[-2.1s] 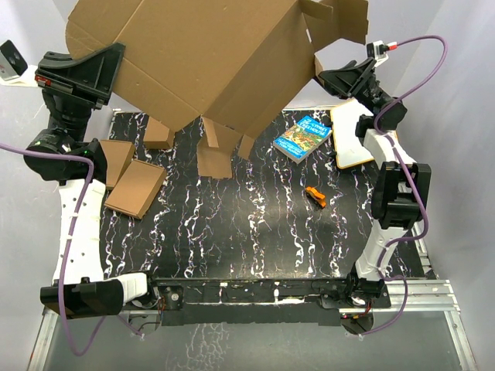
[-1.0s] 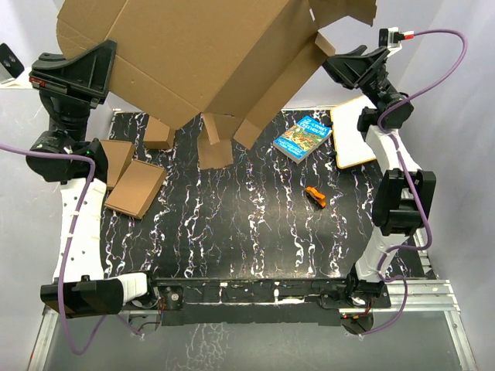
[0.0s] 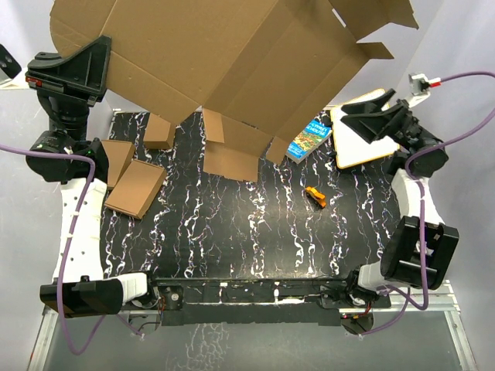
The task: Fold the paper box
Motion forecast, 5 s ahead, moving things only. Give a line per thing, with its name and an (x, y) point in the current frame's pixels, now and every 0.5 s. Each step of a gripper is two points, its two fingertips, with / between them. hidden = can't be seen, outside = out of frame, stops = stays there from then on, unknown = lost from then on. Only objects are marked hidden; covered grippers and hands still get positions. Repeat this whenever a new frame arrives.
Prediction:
unfolded brown cardboard box: (227, 56) (230, 56) (231, 55) (228, 55) (230, 56) (231, 57) (232, 58) (234, 59) (236, 66) (235, 88) (236, 144)
robot's left gripper: (104, 31)/(103, 32) (101, 33)/(101, 34) (102, 34)/(101, 35) (102, 34)/(101, 35) (101, 34)/(101, 36) (102, 34)/(101, 36) (104, 35)/(104, 36) (109, 35)/(108, 36) (111, 35)/(111, 35) (135, 62)/(135, 63) (169, 120)/(170, 120)
robot's right gripper: (342, 116)/(342, 106) (382, 85)/(385, 79) (397, 48)/(385, 51) (389, 44)/(372, 47) (377, 45)/(360, 47) (372, 49)/(354, 51) (365, 53)/(355, 55) (363, 56)/(354, 56) (356, 60)/(355, 61) (344, 87)/(342, 87) (318, 150)/(329, 142)

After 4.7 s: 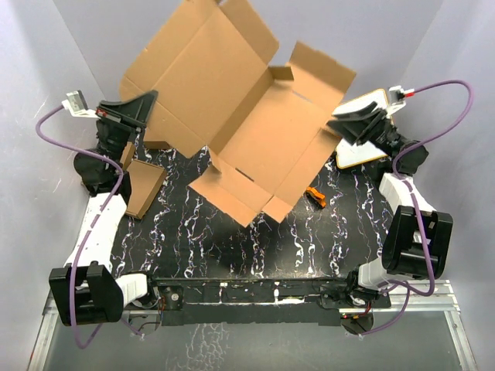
unfolded brown cardboard box: (238, 109) (234, 174) (224, 140) (223, 107) (223, 92) (225, 98) (228, 101) (229, 100) (229, 100) (231, 109) (232, 137)
robot's left gripper: (155, 89)/(155, 89) (179, 142)/(180, 142) (164, 116)/(164, 116) (154, 94)/(154, 94) (183, 97)/(183, 97) (187, 108)/(187, 107) (191, 109)/(191, 109) (179, 89)/(180, 89) (177, 92)/(177, 92) (178, 96)/(178, 96) (179, 118)/(180, 118)
robot's right gripper: (328, 120)/(329, 116) (317, 165)/(330, 152) (279, 157)/(285, 151) (244, 118)/(246, 123) (241, 114)/(241, 119) (244, 118)/(244, 118) (251, 140)/(254, 137) (308, 157)/(317, 137) (318, 134)/(329, 111) (313, 110)/(314, 108) (292, 137)/(292, 137)

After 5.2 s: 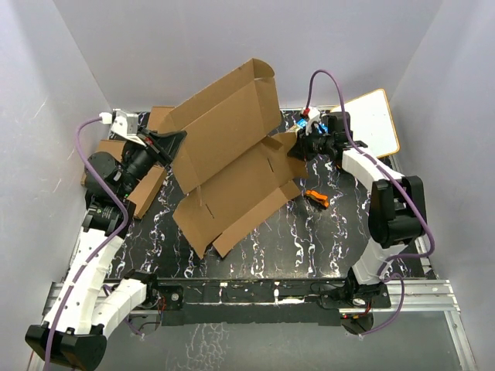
unfolded brown cardboard box: (232, 156) (236, 165) (239, 173) (239, 169) (236, 175) (236, 180) (240, 175) (239, 163) (236, 153) (236, 159) (236, 162)
robot's left gripper: (184, 130)/(185, 130) (195, 147)/(196, 147) (199, 159)/(200, 159) (197, 131)/(198, 132) (201, 147)/(202, 148) (202, 148)/(203, 149) (203, 145)/(204, 146) (202, 127)/(203, 129) (198, 130)/(199, 130) (201, 146)/(202, 147) (201, 148)/(201, 149)
robot's right gripper: (288, 153)/(289, 152) (287, 165)/(288, 164) (286, 173)/(287, 172) (284, 152)/(284, 151) (281, 164)/(282, 162) (281, 161)/(285, 156) (286, 153)/(288, 152) (287, 138)/(288, 137) (282, 146)/(283, 145) (284, 160)/(286, 158) (286, 170)/(291, 160)

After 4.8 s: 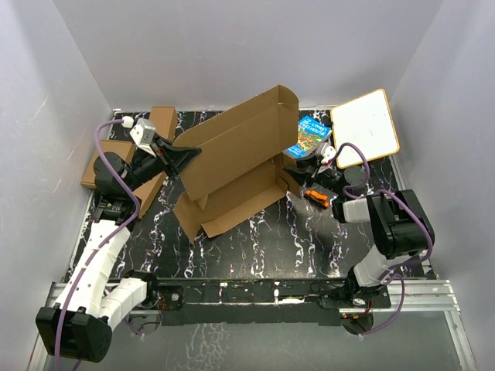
robot's left gripper: (201, 147)/(201, 148) (201, 150)/(201, 150) (202, 151)/(202, 152) (203, 152)/(203, 154) stops
robot's right gripper: (283, 167)/(287, 160) (296, 176)/(302, 156) (316, 154)/(325, 135) (304, 140)/(308, 135) (297, 165)/(299, 150) (293, 182)/(294, 163) (283, 184)/(287, 168) (278, 179)/(283, 166) (274, 179)/(280, 165) (276, 169)/(277, 166) (272, 168)/(274, 165)

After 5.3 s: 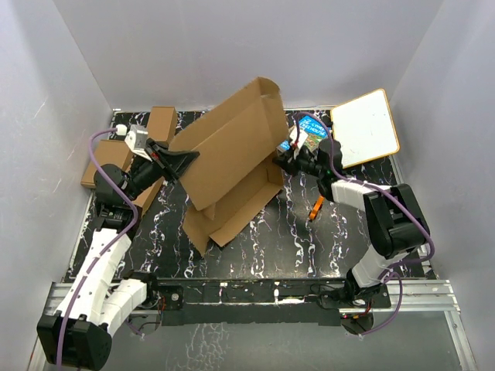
unfolded brown cardboard box: (230, 162) (234, 179) (240, 194) (246, 201) (247, 201) (247, 199) (250, 191) (252, 186) stops
robot's left gripper: (197, 149)/(199, 151) (168, 148)/(188, 150) (151, 171)/(174, 170) (164, 181)/(183, 179) (171, 181)/(188, 179) (176, 182)/(192, 178) (185, 195)/(199, 189) (191, 198)/(201, 193) (204, 196)/(211, 194) (208, 202)/(209, 202) (224, 199)/(225, 199)
robot's right gripper: (272, 159)/(273, 158) (279, 165)/(280, 163) (282, 178)/(284, 176) (292, 188)/(294, 186) (292, 187)/(298, 181) (297, 184)/(299, 182) (298, 183)/(301, 181) (296, 176)/(309, 167) (277, 210)/(274, 188) (286, 237)/(276, 215) (279, 239)/(271, 225)

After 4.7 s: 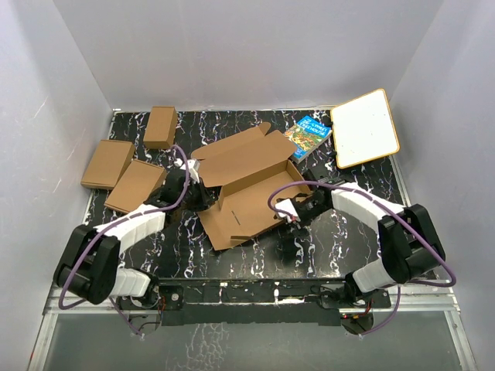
robot's left gripper: (214, 202)/(215, 202) (226, 198)/(227, 198) (228, 194)/(229, 194) (229, 192)/(231, 192) (221, 208)/(223, 208) (231, 248)/(233, 248) (236, 241)/(246, 244) (246, 242)/(253, 253) (247, 235)/(253, 243) (255, 238)/(256, 239) (239, 227)/(253, 238)
robot's right gripper: (283, 238)/(274, 219) (276, 239)/(270, 229) (273, 240)/(268, 233) (272, 240)/(267, 232) (271, 239)/(267, 231) (271, 238)/(267, 231) (270, 237)/(268, 232) stops

